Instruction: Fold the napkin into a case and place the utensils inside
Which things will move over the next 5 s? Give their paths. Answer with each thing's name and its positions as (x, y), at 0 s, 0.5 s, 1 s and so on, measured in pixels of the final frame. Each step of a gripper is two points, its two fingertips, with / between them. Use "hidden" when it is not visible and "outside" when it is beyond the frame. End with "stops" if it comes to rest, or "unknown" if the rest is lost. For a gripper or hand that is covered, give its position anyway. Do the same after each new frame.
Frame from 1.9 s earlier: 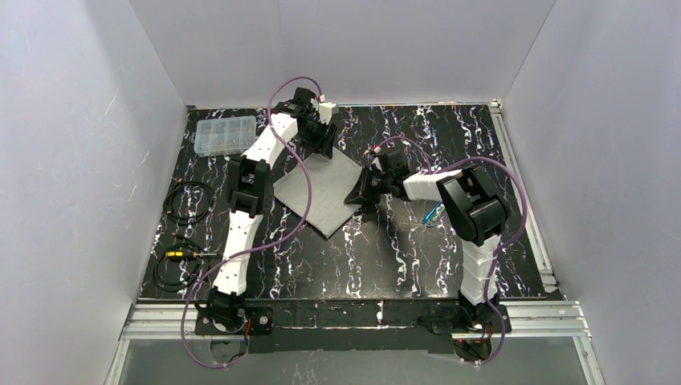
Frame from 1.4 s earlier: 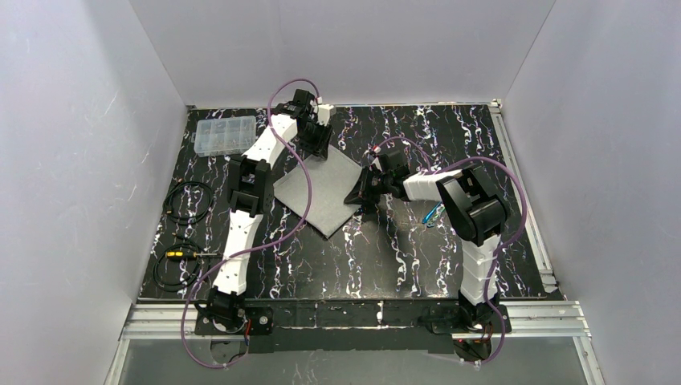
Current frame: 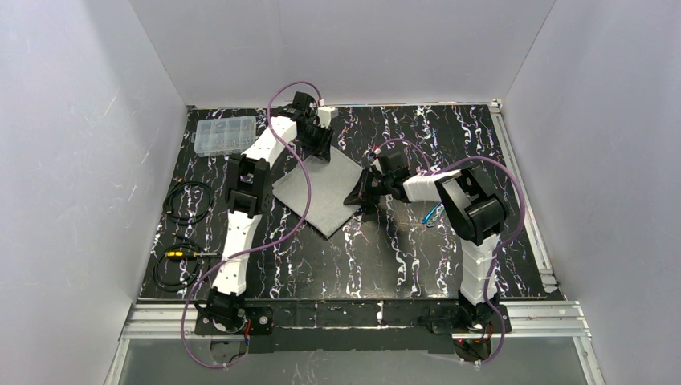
gray cloth napkin: (325, 190) (325, 191) (323, 194) (323, 196) (327, 198) (331, 199) (335, 200) stops
left gripper: (329, 162)/(323, 158) (331, 164)/(326, 161) (336, 168)/(331, 165) (338, 173)/(332, 170) (323, 179)/(316, 174) (309, 184)/(300, 179) (303, 177)/(293, 172) (318, 203)/(308, 197) (319, 214)/(309, 208) stops
right gripper: (344, 201)/(348, 204) (344, 201)/(348, 204) (343, 201)/(347, 204) (342, 202)/(347, 205) (346, 205)/(351, 208) (350, 209)/(355, 212) (336, 169)/(345, 175) (358, 154)/(371, 162) (354, 158)/(368, 168) (344, 151)/(358, 162) (338, 138)/(350, 151)

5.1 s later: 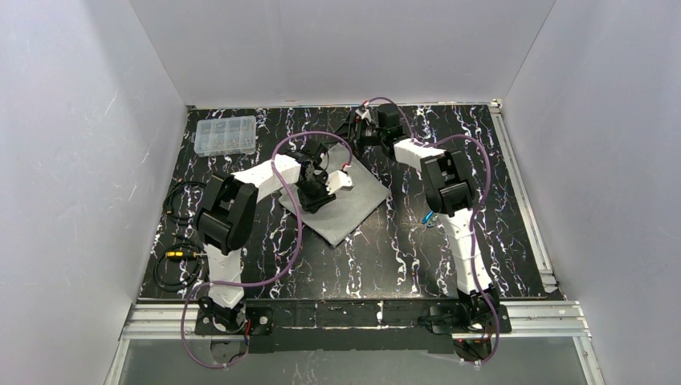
left gripper: (314, 213)/(305, 207) (312, 211)/(304, 206) (311, 210)/(303, 204) (310, 208)/(302, 203) (308, 207)/(301, 201) (307, 205)/(300, 200) (306, 204)/(299, 198) stops
right gripper: (336, 135)/(348, 148) (336, 138)/(347, 149) (335, 140)/(347, 150) (335, 143)/(346, 151) (334, 145)/(345, 152) (334, 148)/(345, 153) (333, 150)/(344, 155) (333, 153)/(344, 156) (332, 155)/(343, 157) stops

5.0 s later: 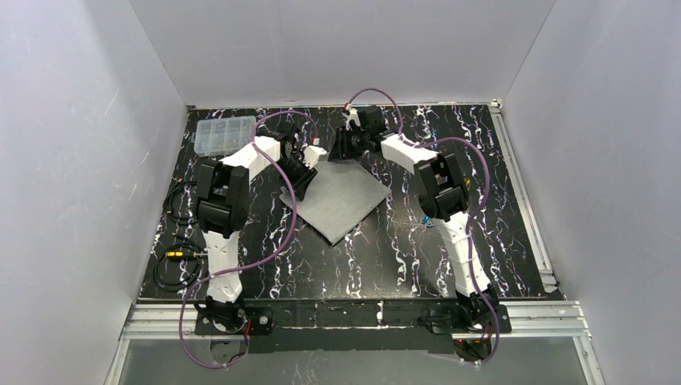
right gripper: (329, 158)/(339, 160) (332, 157)/(341, 158) (332, 161)/(342, 163) (330, 160)/(342, 160) (330, 160)/(342, 160) (331, 161)/(340, 163) (332, 164)/(339, 166) (331, 166)/(337, 169) (333, 182)/(339, 186) (331, 197)/(337, 202) (332, 209)/(338, 214)

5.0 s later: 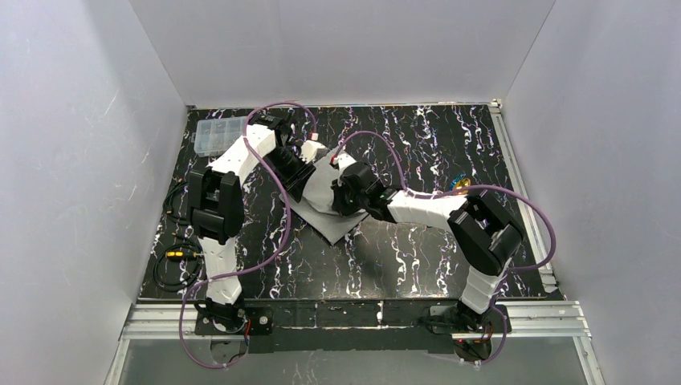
left gripper: (299, 201)/(293, 196) (297, 198)/(292, 193) (294, 199)/(288, 194) (291, 197)/(285, 191) (290, 196)/(284, 191) (287, 197)/(282, 191) (286, 197)/(281, 191) (285, 195)/(280, 189) (290, 187)/(285, 182) (296, 193)/(291, 188) (294, 193)/(289, 189)
right gripper: (332, 208)/(338, 213) (328, 223)/(339, 229) (337, 213)/(349, 216) (341, 211)/(354, 213) (364, 200)/(373, 202) (373, 198)/(380, 200) (374, 200)/(382, 203) (345, 205)/(359, 209) (340, 226)/(353, 231) (341, 233)/(352, 239) (347, 234)/(356, 239)

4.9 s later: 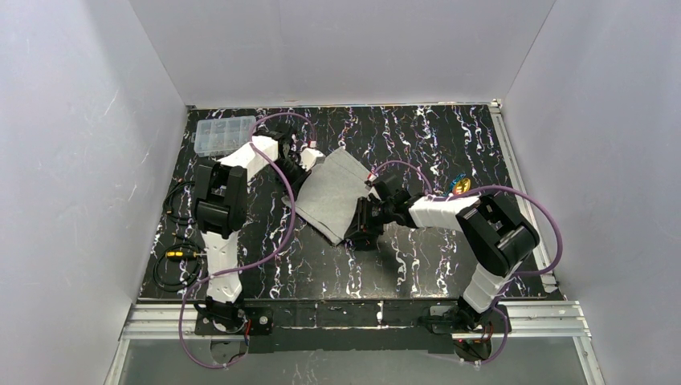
left gripper: (296, 198)/(291, 194) (290, 180)/(283, 176) (285, 163)/(276, 158) (283, 161)/(274, 156) (288, 175)/(281, 171) (290, 182)/(283, 178) (288, 182)/(281, 178) (287, 186)/(280, 181) stops
right gripper: (344, 238)/(352, 244) (357, 222)/(365, 227) (371, 207)/(378, 210) (354, 162)/(365, 166) (336, 159)/(349, 161) (331, 165)/(344, 166) (330, 164)/(342, 164) (329, 163)/(341, 163) (329, 163)/(340, 163) stops

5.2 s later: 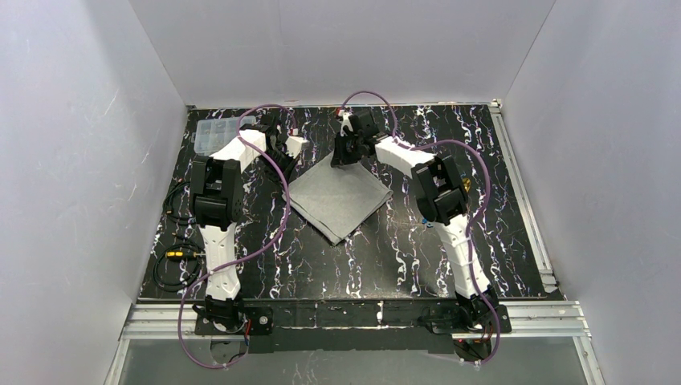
left gripper: (286, 189)/(281, 185) (287, 189)/(281, 185) (287, 188)/(282, 184) (288, 188)/(282, 184) (288, 186)/(282, 182) (289, 187)/(283, 183) (295, 195)/(288, 190) (298, 200)/(292, 195) stops
right gripper: (331, 165)/(337, 166) (333, 163)/(339, 164) (335, 161)/(342, 162) (335, 160)/(343, 162) (336, 158)/(347, 160) (339, 157)/(351, 160) (339, 163)/(350, 166) (347, 169)/(357, 172) (349, 171)/(358, 174) (344, 172)/(353, 175) (340, 173)/(349, 177)

